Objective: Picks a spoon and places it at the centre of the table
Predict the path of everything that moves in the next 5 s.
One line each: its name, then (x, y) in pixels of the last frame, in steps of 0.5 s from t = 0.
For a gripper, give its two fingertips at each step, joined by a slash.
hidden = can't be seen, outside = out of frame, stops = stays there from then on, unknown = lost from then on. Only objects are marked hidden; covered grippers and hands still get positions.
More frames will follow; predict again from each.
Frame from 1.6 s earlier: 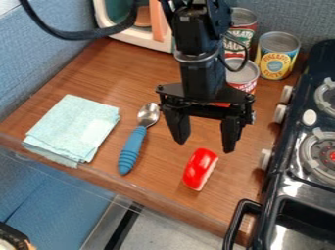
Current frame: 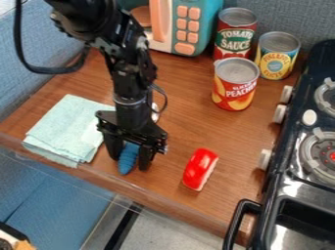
blue-handled spoon: (138, 138) (150, 140) (204, 128) (258, 116) (281, 108) (256, 105) (222, 108) (180, 103) (156, 100) (142, 99) (171, 107)
can of sliced peaches: (235, 84) (235, 84) (235, 84) (235, 84) (235, 84) (229, 83) (202, 80) (159, 73) (133, 68) (111, 64) (111, 65)
black robot gripper: (115, 160)/(143, 170) (126, 160)/(146, 168) (180, 146)/(201, 154) (234, 132)/(256, 140) (258, 123)/(281, 130) (235, 122)/(258, 128) (203, 126)/(224, 132) (160, 121)/(179, 126) (136, 117)/(155, 122) (122, 115)/(141, 120) (150, 123)/(169, 128)

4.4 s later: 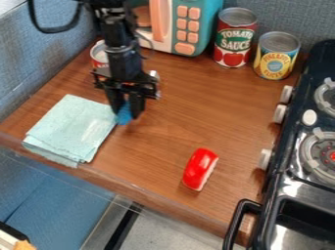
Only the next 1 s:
blue-handled spoon: (136, 98) (165, 105) (168, 110)
black robot gripper: (117, 113)/(136, 118) (144, 122)/(163, 127) (149, 128)/(167, 133)

